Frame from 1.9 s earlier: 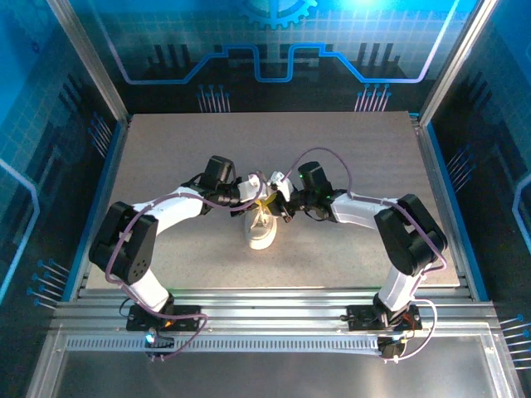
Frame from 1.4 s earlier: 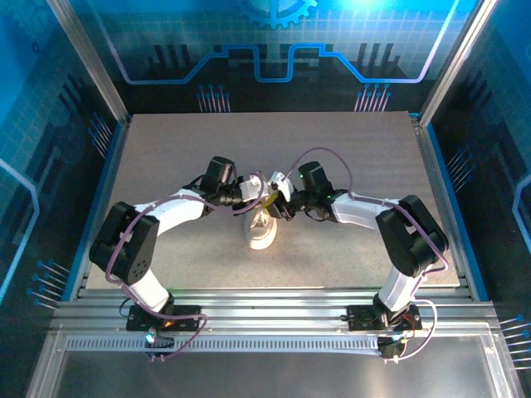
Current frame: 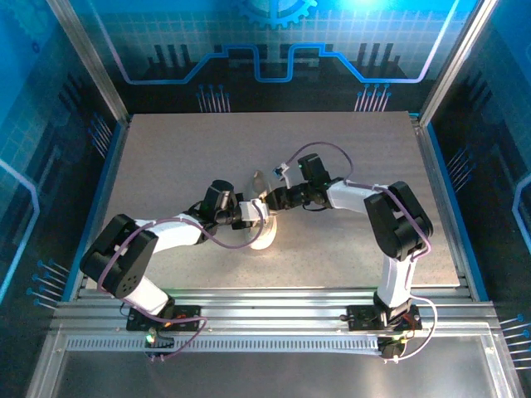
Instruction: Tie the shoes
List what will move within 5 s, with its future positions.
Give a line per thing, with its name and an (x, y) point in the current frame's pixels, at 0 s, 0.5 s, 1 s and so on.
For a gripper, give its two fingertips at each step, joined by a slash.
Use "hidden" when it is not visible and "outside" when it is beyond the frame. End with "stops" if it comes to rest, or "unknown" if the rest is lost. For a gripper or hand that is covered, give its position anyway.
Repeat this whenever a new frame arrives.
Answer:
robot's left gripper: (260, 207)/(260, 207) (260, 207)/(260, 207) (260, 207)/(260, 207) (260, 207)/(260, 207) (260, 207)/(260, 207) (259, 208)/(259, 208) (258, 204)/(259, 211) (238, 195)/(241, 208) (238, 213)/(240, 223) (247, 218)/(247, 218) (266, 216)/(266, 216)
robot's right gripper: (263, 204)/(268, 203) (265, 205)/(267, 205) (266, 203)/(266, 203) (267, 198)/(267, 198) (264, 199)/(270, 198) (262, 204)/(270, 203) (268, 203)/(268, 203) (267, 198)/(267, 198) (267, 200)/(267, 200) (264, 191)/(264, 191) (260, 184)/(260, 184)

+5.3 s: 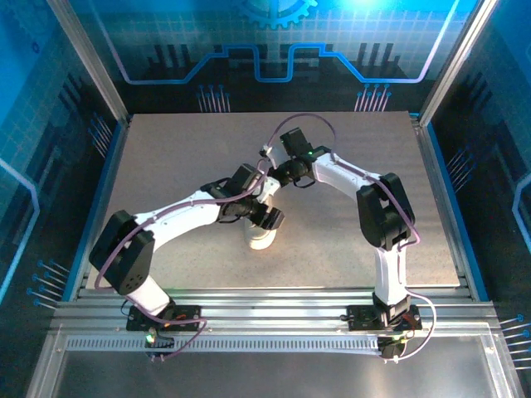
robot's left gripper: (259, 207)/(279, 219) (243, 185)/(268, 198) (224, 195)/(235, 194) (242, 213)/(244, 212) (250, 214)/(250, 214) (253, 213)/(253, 213) (262, 210)/(262, 210) (263, 211)/(263, 211) (259, 208)/(259, 208) (249, 171)/(259, 169) (257, 184)/(268, 182)
robot's right gripper: (261, 185)/(263, 184) (259, 183)/(265, 179) (265, 191)/(274, 187) (250, 219)/(262, 215) (250, 222)/(262, 217) (252, 222)/(266, 216) (262, 217)/(273, 213) (263, 218)/(273, 215) (270, 221)/(274, 220) stops

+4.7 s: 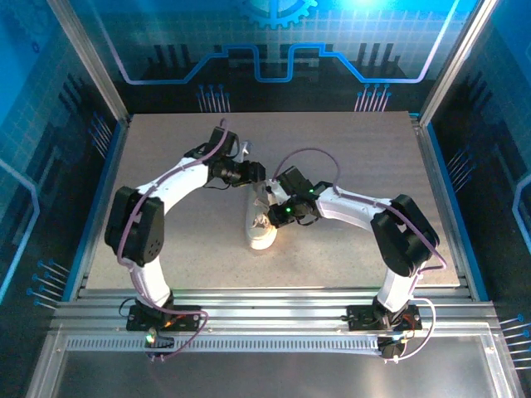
robot's left gripper: (253, 180)/(264, 178) (259, 186)/(268, 185) (258, 183)/(258, 183) (251, 195)/(251, 195) (251, 191)/(251, 191) (251, 192)/(253, 191) (246, 186)/(255, 189) (247, 180)/(257, 186) (260, 180)/(268, 192) (261, 185)/(270, 196) (239, 203)/(249, 207)
robot's right gripper: (272, 220)/(272, 220) (272, 219)/(272, 219) (274, 219)/(274, 219) (278, 210)/(278, 210) (276, 205)/(276, 205) (280, 202)/(280, 202) (279, 198)/(282, 194) (277, 187)/(282, 183) (273, 191)/(277, 189) (274, 190)/(274, 190) (281, 204)/(281, 204)

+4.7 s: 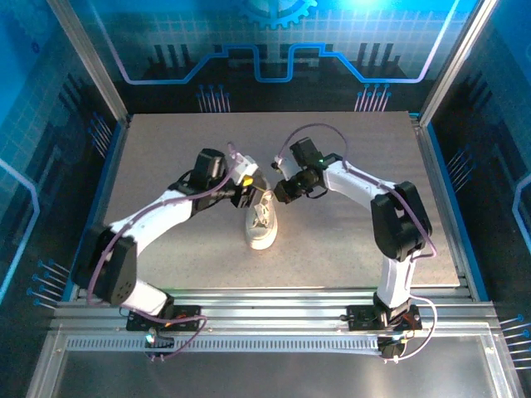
white shoelace: (263, 207) (262, 208) (262, 208) (261, 208) (261, 210) (259, 210) (255, 209) (254, 211) stops
robot's left gripper: (252, 182)/(263, 193) (240, 211)/(251, 213) (237, 196)/(247, 194) (248, 208)/(255, 207) (257, 212)/(260, 212) (252, 207)/(252, 207) (247, 207)/(247, 207) (251, 201)/(251, 201) (237, 202)/(244, 204) (237, 189)/(250, 194) (245, 191)/(257, 195)
robot's right gripper: (276, 197)/(276, 197) (284, 210)/(284, 210) (279, 205)/(286, 201) (271, 209)/(278, 205) (265, 213)/(271, 210) (268, 214)/(270, 213) (270, 215)/(271, 215) (269, 220)/(270, 220) (265, 222)/(270, 219) (276, 213)/(283, 211) (264, 228)/(272, 224)

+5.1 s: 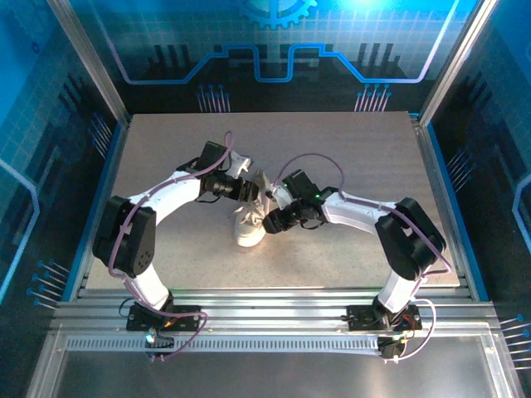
robot's left gripper: (246, 190)/(257, 194) (249, 191)/(255, 193) (250, 193)/(250, 193) (248, 196)/(248, 196) (243, 195)/(249, 195) (239, 188)/(247, 190) (239, 189)/(248, 189) (238, 194)/(247, 194) (235, 195)/(245, 194) stops
robot's right gripper: (265, 227)/(273, 223) (261, 222)/(265, 220) (267, 223)/(267, 223) (274, 214)/(274, 213) (275, 213)/(275, 213) (267, 216)/(273, 213) (266, 216)/(271, 214) (263, 217)/(267, 215) (263, 215)/(263, 215) (271, 221)/(271, 221) (275, 225)/(275, 225)

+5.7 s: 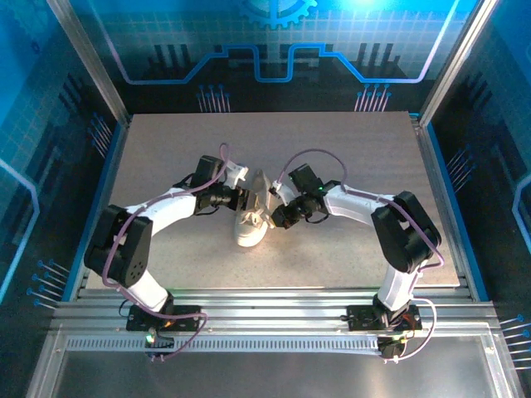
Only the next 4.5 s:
robot's right gripper: (273, 222)/(273, 222) (273, 217)/(273, 217) (277, 216)/(277, 216) (273, 212)/(273, 212) (279, 215)/(279, 215) (284, 218)/(284, 218) (289, 221)/(289, 221) (289, 223)/(296, 219) (279, 230)/(286, 225) (274, 229)/(282, 225)

